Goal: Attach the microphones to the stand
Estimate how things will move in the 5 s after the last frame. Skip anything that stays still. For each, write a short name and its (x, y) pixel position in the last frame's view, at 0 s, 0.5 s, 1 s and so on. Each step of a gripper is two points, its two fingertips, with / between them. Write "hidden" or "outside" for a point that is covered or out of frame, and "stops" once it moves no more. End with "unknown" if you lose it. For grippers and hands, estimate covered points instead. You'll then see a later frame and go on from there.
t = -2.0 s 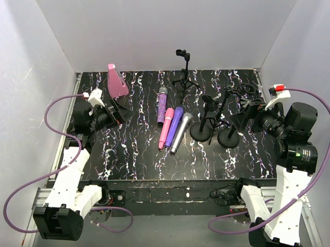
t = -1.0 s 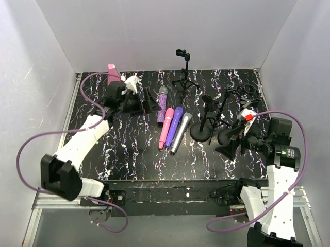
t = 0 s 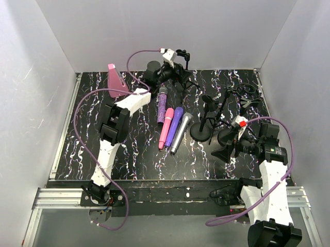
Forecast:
black tripod microphone stand: (185, 77) (185, 77) (185, 77) (185, 76) (184, 70) (164, 72) (127, 110) (125, 128) (125, 129) stops
robot's left gripper: (182, 67)/(191, 72) (188, 65)/(195, 69) (183, 65)/(190, 68) (189, 63)/(190, 63) (190, 54)/(191, 54) (166, 52)/(168, 53) (127, 98)/(129, 99) (126, 113)/(128, 113) (127, 113)/(129, 113) (127, 115)/(129, 116) (126, 116)/(130, 117)

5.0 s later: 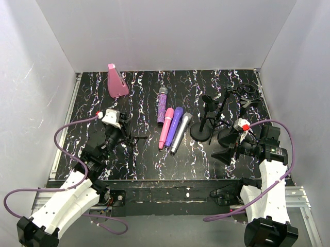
pink microphone: (166, 128) (166, 128) (166, 128) (166, 128) (166, 128) (166, 128) (166, 128) (165, 127) (167, 116) (160, 104) (149, 100)
robot's left gripper: (126, 117)/(130, 118) (117, 117)/(133, 120) (100, 123)/(120, 121) (121, 106)/(140, 107) (151, 117)/(168, 119) (160, 123)/(169, 125) (160, 128)/(167, 130) (162, 130)/(167, 132) (165, 118)/(170, 119) (160, 110)/(164, 115) (138, 101)/(144, 105)
robot's right gripper: (211, 154)/(218, 140) (211, 154)/(218, 140) (211, 154)/(218, 140) (211, 154)/(218, 140) (211, 154)/(218, 140) (211, 154)/(218, 140) (211, 154)/(218, 140) (211, 154)/(218, 140) (213, 154)/(219, 138) (211, 146)/(212, 124) (195, 154)/(188, 132)

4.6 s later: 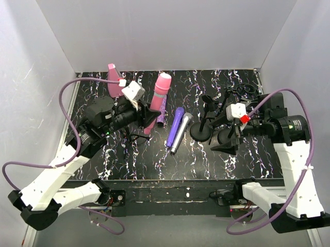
pink microphone: (158, 101) (146, 100) (137, 95) (121, 84) (101, 75) (100, 80) (101, 85) (101, 87) (101, 87) (102, 86) (104, 86)
robot's left gripper: (155, 106)/(160, 111) (134, 100)/(140, 105) (134, 98)/(140, 103) (108, 74)/(115, 76) (100, 81)/(107, 80) (102, 86)/(108, 85) (104, 92)/(111, 92) (105, 94)/(112, 94) (107, 94)/(113, 94) (106, 94)/(112, 94) (104, 108)/(122, 105)
robot's right gripper: (210, 148)/(208, 125) (186, 152)/(179, 129) (155, 121)/(157, 102) (156, 123)/(158, 104) (165, 131)/(166, 111) (165, 132)/(167, 112) (165, 132)/(167, 112) (165, 132)/(167, 113) (165, 132)/(167, 113) (167, 131)/(169, 112) (169, 131)/(171, 111)

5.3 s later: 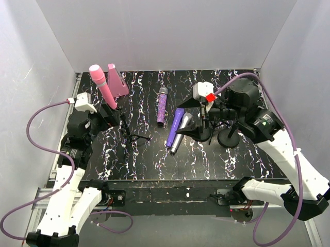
black tripod microphone stand: (127, 131) (127, 131) (127, 131) (127, 131) (127, 131) (127, 131) (127, 131) (127, 131) (123, 128) (109, 117) (98, 104)
pink microphone: (103, 86) (103, 86) (103, 86) (103, 86) (103, 86) (103, 86) (103, 86) (104, 85) (101, 80) (82, 71) (67, 60)
robot's left gripper: (100, 115)/(118, 111) (96, 127)/(115, 122) (105, 137)/(122, 137) (117, 148)/(130, 148) (118, 149)/(132, 147) (117, 135)/(132, 133) (129, 135)/(147, 137) (122, 124)/(138, 123) (123, 116)/(124, 116) (99, 107)/(100, 106) (91, 91)/(93, 91)
robot's right gripper: (175, 131)/(176, 107) (187, 130)/(188, 106) (198, 139)/(199, 116) (197, 143)/(195, 121) (195, 145)/(193, 123) (192, 144)/(189, 123) stops

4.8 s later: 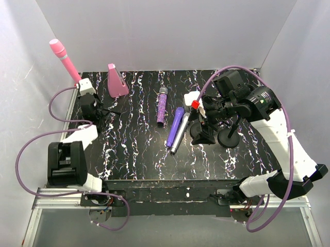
robot's left gripper: (91, 94)/(93, 94) (90, 93)/(94, 92) (84, 99)/(99, 94) (80, 107)/(97, 99) (85, 119)/(101, 110) (99, 130)/(114, 123) (109, 132)/(123, 126) (115, 130)/(128, 127) (120, 130)/(133, 128) (132, 135)/(144, 136) (137, 138)/(148, 139)
robot's right gripper: (191, 143)/(188, 122) (191, 144)/(188, 123) (192, 145)/(189, 124) (193, 146)/(189, 124) (196, 148)/(191, 124) (197, 144)/(193, 120) (200, 137)/(197, 113) (199, 127)/(200, 107) (197, 108)/(204, 93) (202, 114)/(210, 96) (204, 109)/(215, 93)

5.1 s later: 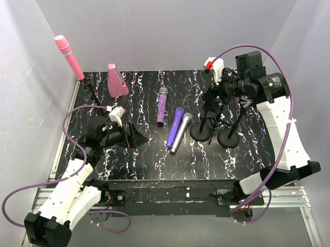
robot's left gripper: (136, 137)/(148, 139) (143, 135)/(157, 134) (164, 124)/(177, 131) (168, 122)/(181, 127) (167, 122)/(180, 127) (168, 120)/(179, 124) (170, 118)/(180, 121) (169, 113)/(179, 117) (157, 103)/(167, 105) (153, 112)/(163, 114) (153, 114)/(163, 116)
robot's right gripper: (202, 108)/(212, 92) (211, 124)/(216, 102) (210, 161)/(209, 143) (207, 170)/(208, 153) (207, 164)/(210, 149) (208, 163)/(211, 148) (208, 162)/(212, 147) stops

